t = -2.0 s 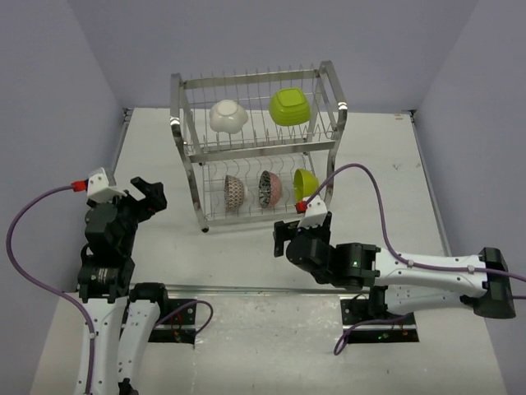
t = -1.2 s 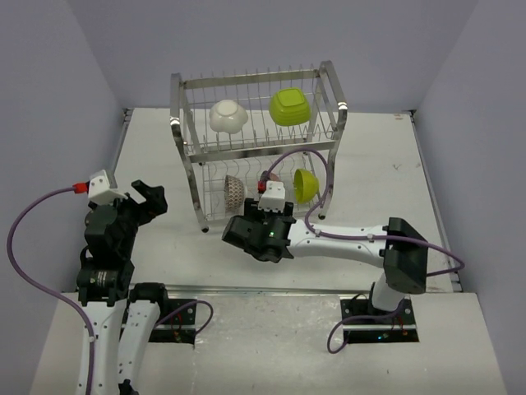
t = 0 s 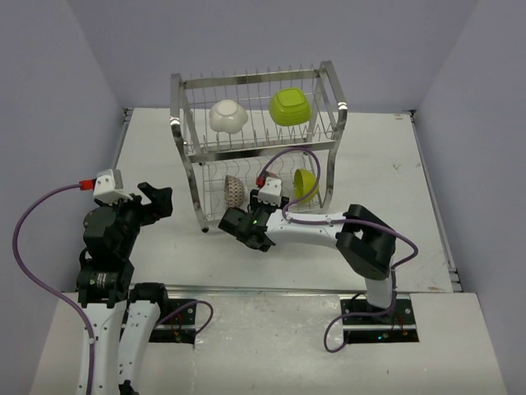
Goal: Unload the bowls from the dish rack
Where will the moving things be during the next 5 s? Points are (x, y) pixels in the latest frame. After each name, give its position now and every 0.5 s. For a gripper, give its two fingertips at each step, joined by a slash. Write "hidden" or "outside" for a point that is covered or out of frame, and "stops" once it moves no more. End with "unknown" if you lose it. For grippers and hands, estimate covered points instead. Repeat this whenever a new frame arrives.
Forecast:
pink bowl with black floral interior: (270, 189) (270, 189) (270, 188) (270, 186) (270, 186) (269, 186) (269, 185) (271, 183) (276, 179) (280, 182) (275, 192)
robot's left gripper: (141, 195)/(169, 188) (145, 194)/(172, 189) (148, 194)/(175, 190) (149, 193)/(176, 190) (152, 192)/(179, 190) (154, 193)/(180, 191) stops
robot's right gripper: (268, 200)/(285, 204) (272, 194)/(285, 198) (279, 190)/(283, 192) (279, 189)/(282, 191) (279, 190)/(282, 191) (279, 189)/(282, 190) (281, 187)/(284, 188) (284, 183)/(287, 184) (289, 182)/(291, 183) (290, 186)/(293, 187) (288, 195)/(291, 196)

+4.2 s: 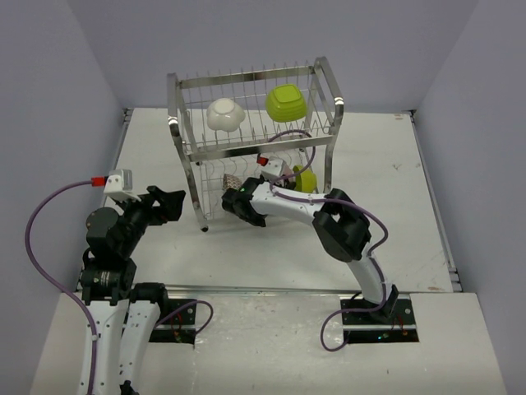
pink bowl with black floral interior: (283, 177) (277, 187) (275, 196) (269, 190) (265, 184) (259, 184) (254, 184) (259, 194) (258, 202) (265, 211) (282, 218)
brown patterned bowl: (233, 191) (233, 192) (234, 196) (234, 198) (234, 200) (233, 200) (231, 200) stops
robot's right gripper: (292, 181)/(295, 182) (287, 193)/(290, 193) (287, 197)/(290, 198) (288, 198)/(291, 199) (281, 195)/(285, 197) (276, 191)/(279, 192) (269, 192)/(272, 193) (272, 199)/(275, 200) (270, 209)/(273, 210) (278, 214)/(281, 215) (293, 224)/(295, 224)

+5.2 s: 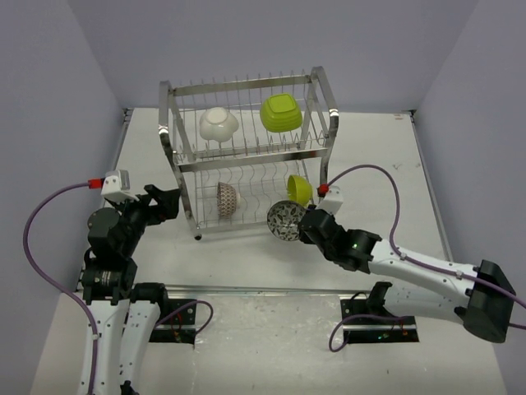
pink bowl with black floral interior: (288, 221) (337, 212) (379, 187) (383, 178) (383, 178) (381, 180) (380, 181) (379, 181) (379, 181) (379, 181) hidden
robot's left gripper: (152, 194)/(178, 189) (138, 191)/(166, 182) (136, 197)/(163, 186) (134, 197)/(161, 185) (139, 198)/(164, 186) (141, 198)/(167, 186) (141, 198)/(167, 187) (149, 198)/(172, 189) (166, 193)/(169, 191) (173, 192)/(173, 192) (178, 189)/(178, 189)
robot's right gripper: (300, 224)/(303, 224) (349, 219)/(352, 220) (386, 200)/(388, 202) (390, 186)/(392, 188) (384, 190)/(385, 193) (380, 195)/(381, 198) (376, 186)/(384, 197) (372, 164)/(387, 176) (362, 176)/(362, 176) (348, 191)/(348, 191) (344, 194)/(344, 194)

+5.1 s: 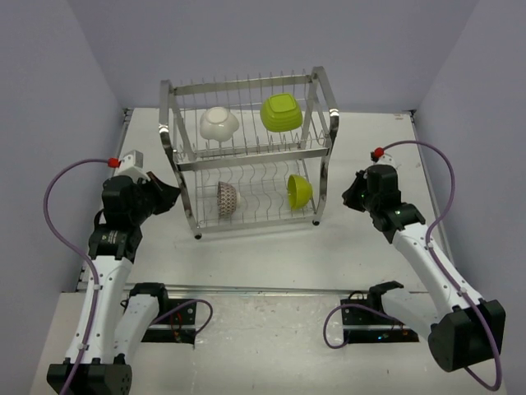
brown patterned bowl: (228, 200) (230, 194) (231, 189) stops
robot's left gripper: (178, 189)/(178, 189) (181, 184)/(181, 184) (177, 182)/(178, 181) (184, 194)/(194, 193) (193, 195)/(205, 195) (206, 191)/(221, 193) (209, 198)/(224, 200) (213, 197)/(229, 199) (217, 196)/(233, 199) (220, 193)/(236, 196) (222, 194)/(238, 197)
robot's right gripper: (343, 194)/(343, 194) (333, 195)/(333, 195) (333, 196)/(333, 196) (337, 194)/(337, 194) (334, 201)/(335, 201) (333, 201)/(333, 201) (332, 202)/(332, 202) (332, 201)/(332, 201) (332, 203)/(332, 203) (331, 204)/(331, 204) (327, 200)/(328, 200)

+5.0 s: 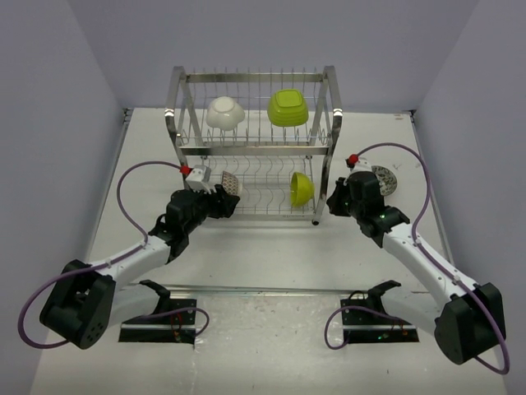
brown patterned bowl: (231, 189) (231, 189) (231, 189) (232, 188) (235, 188) (238, 188) (234, 187) (215, 200) (185, 202) (164, 202) (152, 205)
robot's left gripper: (222, 194)/(238, 197) (226, 193)/(239, 196) (228, 195)/(235, 196) (233, 193)/(236, 194) (237, 193)/(239, 194) (244, 192)/(244, 192) (241, 190)/(241, 190) (226, 203)/(227, 204) (195, 197)/(195, 197) (184, 201)/(184, 200) (164, 192)/(165, 192)
robot's right gripper: (327, 201)/(328, 201) (327, 199)/(327, 199) (327, 199)/(327, 199) (327, 199)/(327, 199) (328, 198)/(328, 198) (329, 197)/(329, 197) (330, 195)/(330, 195) (335, 192)/(335, 192) stops

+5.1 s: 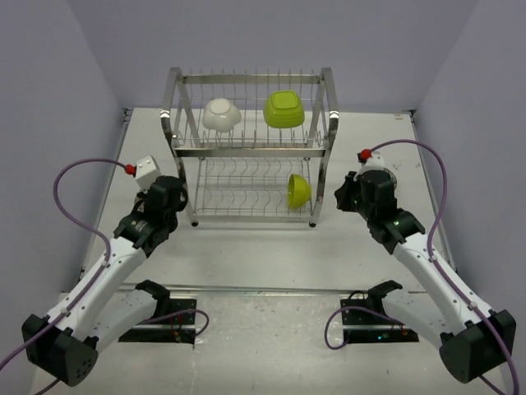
brown patterned bowl: (151, 206) hidden (128, 213) (127, 206) stops
robot's left gripper: (166, 194)/(167, 193) (141, 198)/(142, 198) (140, 202)/(141, 202) (140, 197)/(140, 197) (131, 188)/(143, 180) (120, 174)/(135, 163) (174, 202)/(185, 199) (206, 208)/(216, 209) (238, 215)/(249, 219) (267, 213)/(277, 220) (285, 204)/(293, 213)

